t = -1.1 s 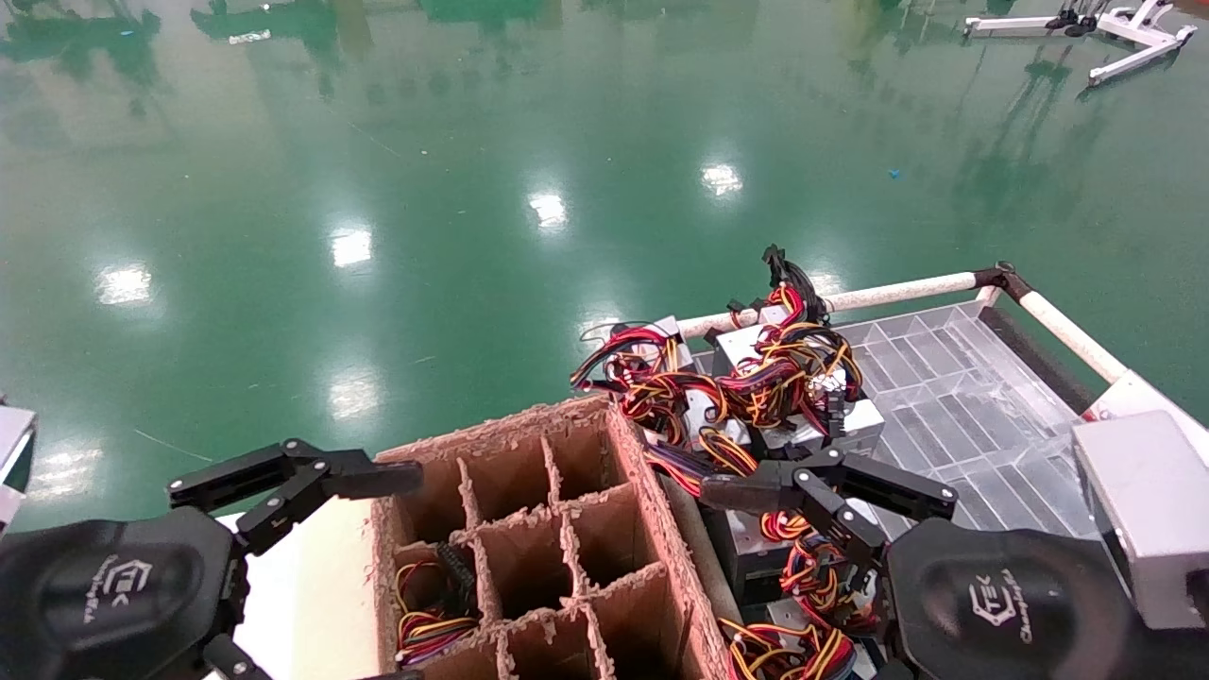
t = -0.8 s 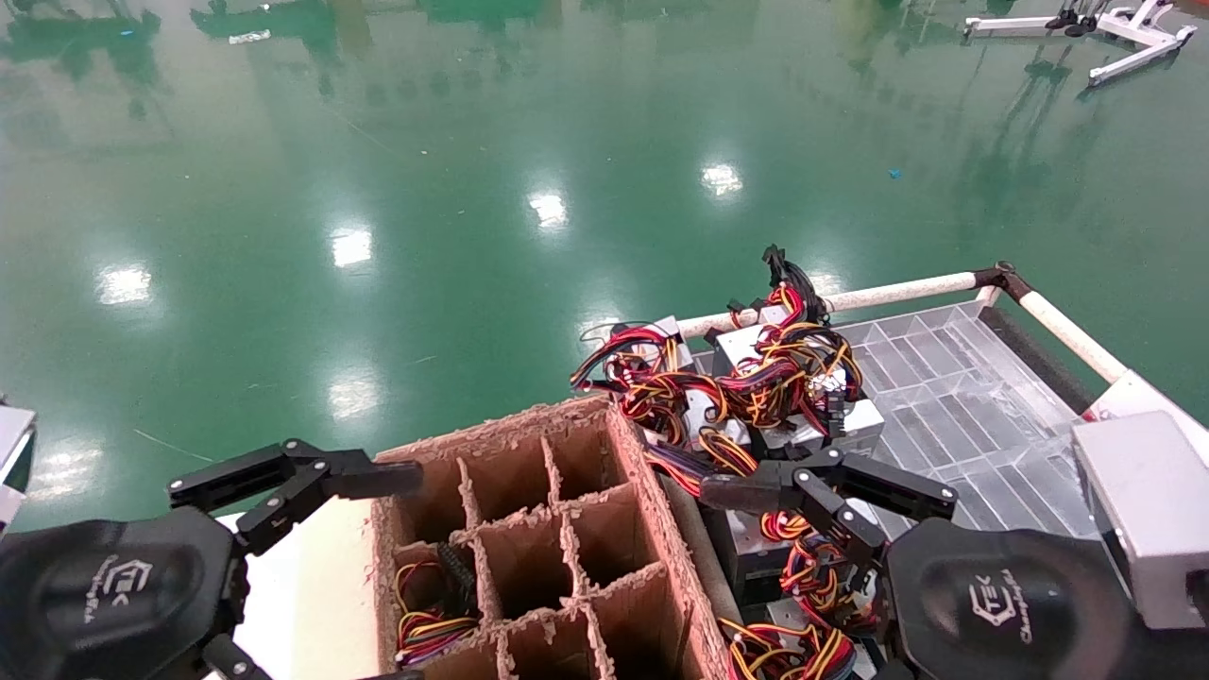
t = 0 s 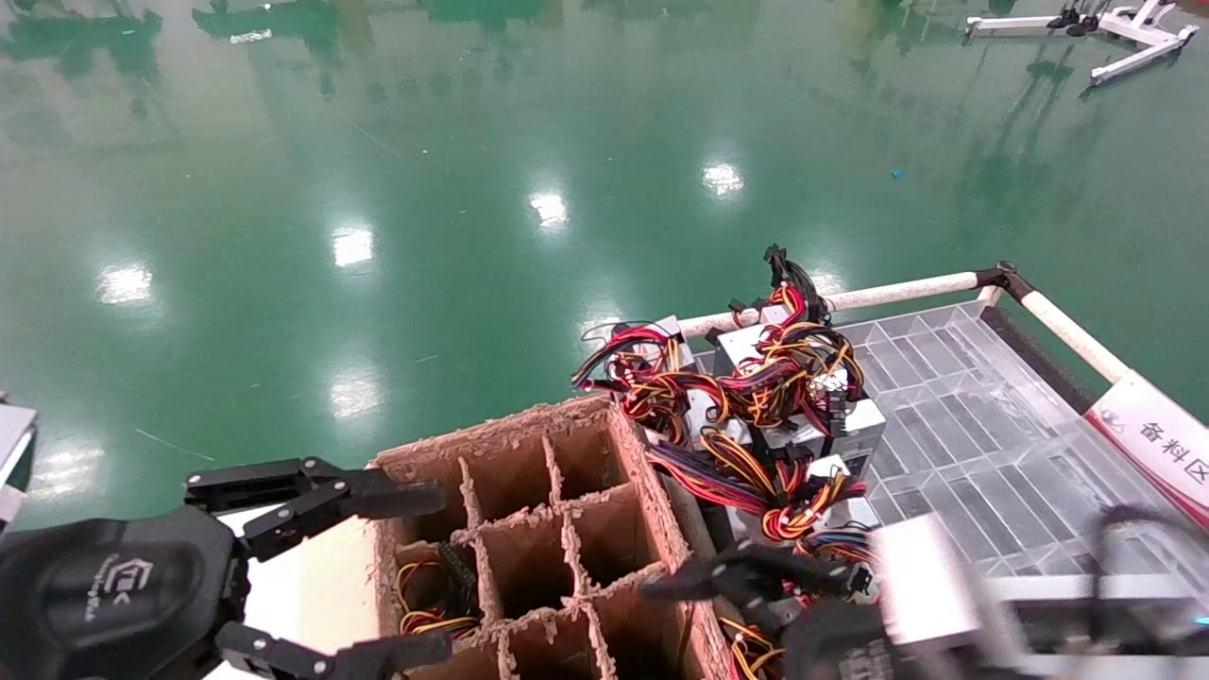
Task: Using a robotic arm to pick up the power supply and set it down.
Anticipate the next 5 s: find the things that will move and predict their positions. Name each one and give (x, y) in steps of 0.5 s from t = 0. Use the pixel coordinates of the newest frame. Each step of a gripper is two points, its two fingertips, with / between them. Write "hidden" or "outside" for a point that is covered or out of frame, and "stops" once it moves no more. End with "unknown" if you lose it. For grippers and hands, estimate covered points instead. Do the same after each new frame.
power supply with bundled cables: hidden hidden hidden hidden hidden hidden hidden (888, 246) (995, 385) (959, 454) (946, 474)
robot's left gripper: (434, 647)/(434, 485) (453, 598)/(451, 517) (458, 565)/(457, 544) (458, 559)/(458, 549) (458, 568)/(457, 541) (451, 604)/(449, 512) (431, 653)/(431, 481) (419, 673)/(421, 471) stops
robot's right gripper: outside/(654, 632) outside outside outside outside outside (573, 615)/(574, 607) (827, 259)/(829, 253) (1015, 278)/(1017, 272) (993, 387)/(994, 382) (955, 426)/(955, 422)

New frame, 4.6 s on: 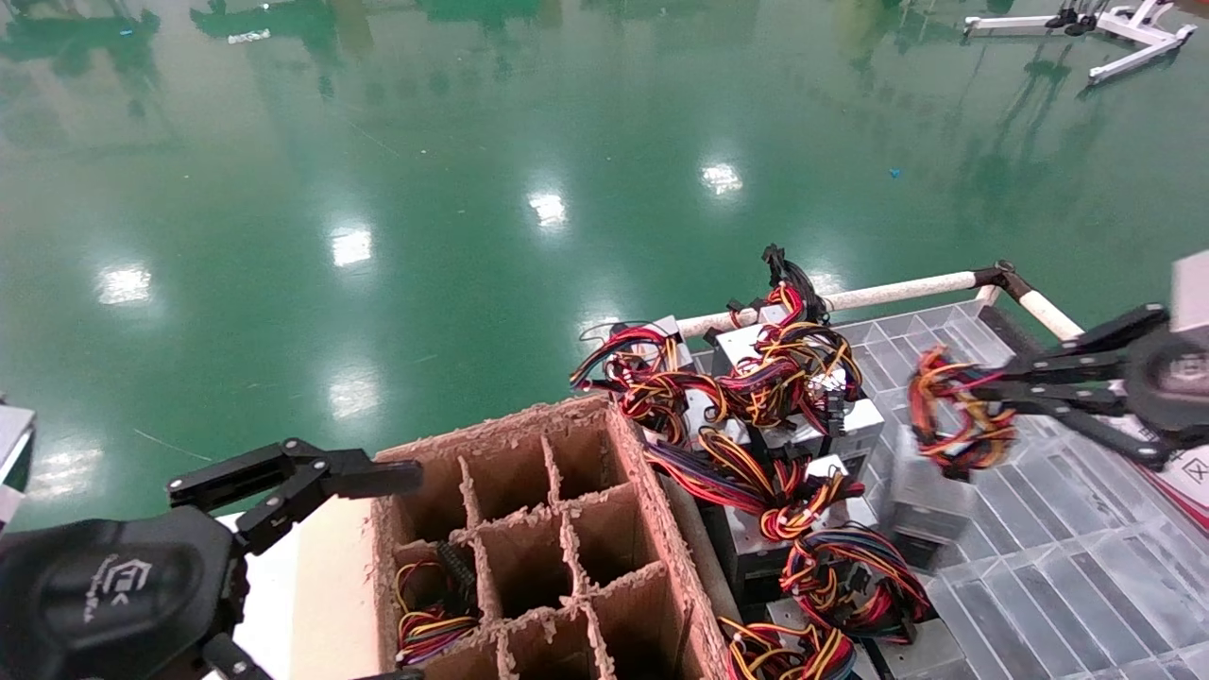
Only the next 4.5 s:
power supply with bundled cables: (943, 463) (947, 476) (946, 487) (926, 482) (906, 478) (883, 483) (867, 493) stops
robot's right gripper: (978, 396)/(979, 391) (962, 431)/(963, 427) (1005, 427)/(1006, 422) (972, 397)/(973, 393) (921, 421)/(922, 417) (903, 428)/(904, 418) (842, 392)/(851, 360) (787, 430)/(803, 365) (752, 484)/(768, 392) (728, 579)/(737, 453)

